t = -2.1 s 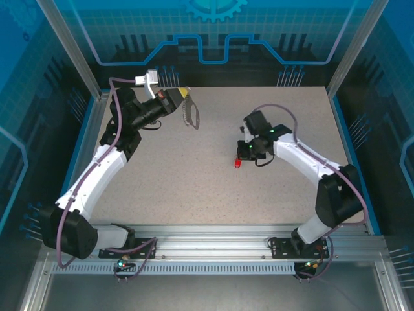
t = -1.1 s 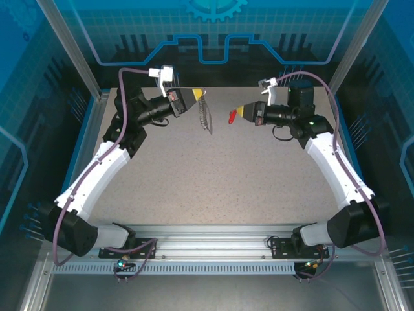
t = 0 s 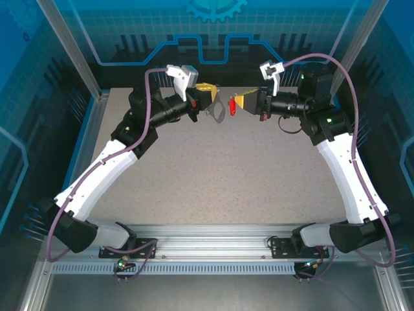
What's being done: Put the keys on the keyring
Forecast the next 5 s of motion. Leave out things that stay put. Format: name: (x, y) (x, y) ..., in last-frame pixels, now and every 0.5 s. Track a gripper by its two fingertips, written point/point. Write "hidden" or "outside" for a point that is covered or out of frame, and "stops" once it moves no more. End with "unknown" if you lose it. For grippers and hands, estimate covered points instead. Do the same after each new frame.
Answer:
keyring with metal plate: (217, 106) (222, 108) (225, 111) (227, 112) (227, 111) (226, 110) (228, 108) (224, 97) (225, 95) (221, 94) (221, 92)
key with red tag: (232, 105) (231, 99) (231, 96) (234, 95) (233, 96) (232, 97) (232, 98) (229, 83) (230, 85) (228, 85) (230, 80)
robot's left gripper: (216, 89)/(216, 89) (223, 89)/(223, 89) (226, 90)/(226, 91) (227, 91)/(227, 91) (227, 91)/(227, 91) (228, 89)/(228, 89) (228, 87)/(228, 87) (223, 74)/(223, 74) (224, 71)/(224, 71) stops
robot's right gripper: (237, 99)/(237, 99) (234, 92)/(234, 92) (232, 91)/(232, 91) (235, 90)/(235, 90) (234, 93)/(234, 93) (239, 94)/(240, 93) (244, 88)/(249, 87) (245, 71)/(248, 71) (228, 77)/(229, 77) (232, 83)/(234, 83) (246, 58)/(247, 58)

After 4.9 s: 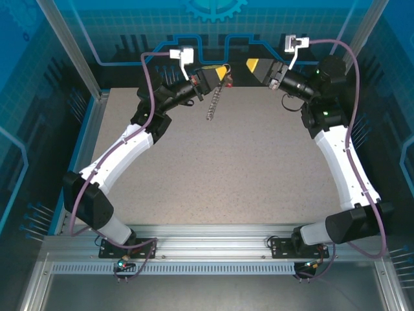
keyring with metal plate: (217, 95) (228, 88) (225, 91) (226, 91) (225, 95) (223, 101) (221, 107) (227, 105) (224, 107) (221, 106) (225, 102)
key with red tag: (229, 81) (231, 79) (230, 81) (231, 80) (230, 85) (230, 90) (229, 96) (228, 97) (228, 97) (228, 96) (230, 89)
robot's left gripper: (224, 68)/(225, 68) (225, 67)/(225, 67) (225, 68)/(225, 68) (224, 67)/(224, 67) (215, 64)/(218, 65) (212, 65)/(217, 70) (215, 79)/(219, 83) (218, 80)/(220, 83) (223, 83)/(224, 85) (225, 84)/(225, 84) (226, 78)/(226, 78)
robot's right gripper: (249, 62)/(251, 63) (229, 61)/(231, 61) (228, 66)/(230, 67) (229, 67)/(230, 67) (236, 64)/(236, 64) (232, 76)/(232, 76) (229, 87)/(229, 87) (227, 86)/(227, 86) (227, 86)/(227, 86) (227, 85)/(227, 85) (244, 79)/(248, 78)

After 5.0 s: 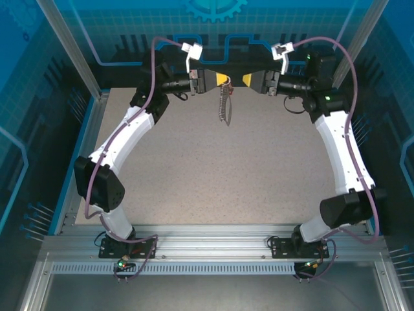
keyring with metal plate: (225, 102) (226, 92) (224, 90) (217, 88) (212, 86) (213, 85) stops
key with red tag: (230, 89) (230, 80) (230, 74) (229, 72) (223, 74) (221, 78) stops
robot's left gripper: (226, 78)/(226, 78) (225, 67)/(224, 67) (224, 65)/(224, 65) (223, 62)/(223, 62) (221, 60)/(221, 60) (221, 64)/(221, 64) (221, 62)/(221, 62) stops
robot's right gripper: (244, 79)/(248, 78) (236, 83)/(241, 80) (225, 83)/(230, 81) (225, 83)/(225, 83) (217, 84)/(217, 84) (215, 92)/(215, 92) (216, 95)/(218, 93) (238, 68)/(241, 69) (222, 59)/(225, 60) (223, 62)/(224, 63) (224, 64)/(224, 64)

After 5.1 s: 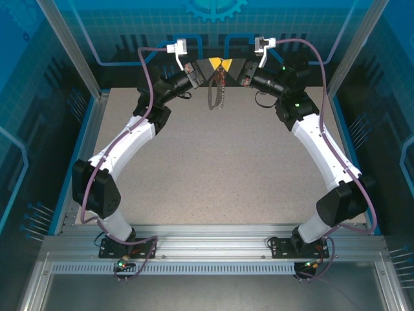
keyring with metal plate: (217, 86) (224, 86) (230, 96) (229, 106) (224, 108) (221, 104) (222, 103) (225, 100) (223, 96) (220, 93) (216, 91)
key with red tag: (222, 77) (228, 78) (233, 86) (230, 96) (225, 98) (224, 98) (225, 97) (227, 93) (226, 89) (224, 87) (222, 84)
robot's left gripper: (219, 60)/(219, 60) (207, 60)/(209, 59) (210, 68)/(213, 71) (216, 79)/(218, 80) (220, 83)/(221, 84) (221, 84)/(221, 85) (222, 84)/(222, 84) (223, 78)/(223, 78) (223, 74)/(223, 74) (223, 72)/(223, 73) (222, 68)/(222, 68)
robot's right gripper: (224, 64)/(224, 64) (237, 60)/(237, 60) (234, 77)/(234, 77) (227, 86)/(227, 86) (224, 86)/(224, 86) (224, 86)/(224, 86) (224, 85)/(224, 85) (238, 83)/(241, 82) (232, 99)/(241, 96) (223, 90)/(232, 86) (223, 90)/(223, 90)

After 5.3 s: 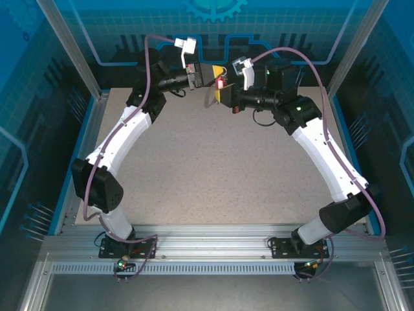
keyring with metal plate: (214, 89) (214, 88) (214, 87) (216, 86) (218, 88) (219, 90) (222, 90) (225, 90) (226, 95) (225, 105) (219, 108)
key with red tag: (221, 83) (222, 81) (223, 79) (223, 78) (223, 79) (223, 80) (228, 79) (234, 79) (233, 85) (228, 96) (226, 98)
robot's left gripper: (222, 69)/(222, 69) (221, 68)/(221, 69) (221, 66)/(222, 66) (220, 64)/(220, 64) (221, 64)/(221, 64) (220, 63)/(220, 63) (220, 65)/(220, 65) (218, 64)/(220, 64) (211, 61)/(214, 63) (217, 73)/(218, 74) (220, 78)/(221, 79)
robot's right gripper: (216, 93)/(216, 93) (212, 96)/(213, 96) (240, 98)/(247, 97) (237, 67)/(242, 69) (225, 61)/(228, 63) (224, 65)/(226, 67) (223, 65)/(224, 66) (227, 65)/(227, 65) (234, 72)/(234, 72) (226, 82)/(226, 82) (225, 84)/(225, 84)

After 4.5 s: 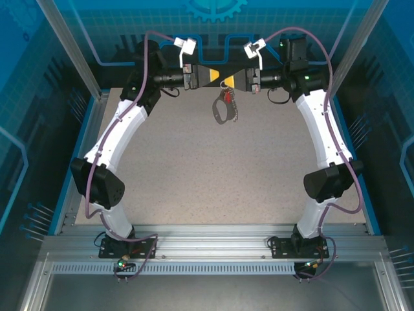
robot's left gripper: (217, 73)/(218, 74) (220, 78)/(221, 79) (222, 82)/(223, 83) (221, 82)/(223, 84) (217, 77)/(219, 78) (220, 81)/(221, 82) (222, 83)/(223, 83) (223, 82)/(223, 82) (223, 75)/(224, 75) stops
robot's right gripper: (226, 83)/(226, 83) (225, 84)/(225, 84) (225, 84)/(225, 84) (225, 84)/(225, 84) (225, 84)/(225, 84) (224, 82)/(224, 82) (224, 83)/(224, 83) (225, 83)/(226, 83) (243, 81)/(245, 81) (232, 80)/(234, 80) (231, 85)/(232, 85)

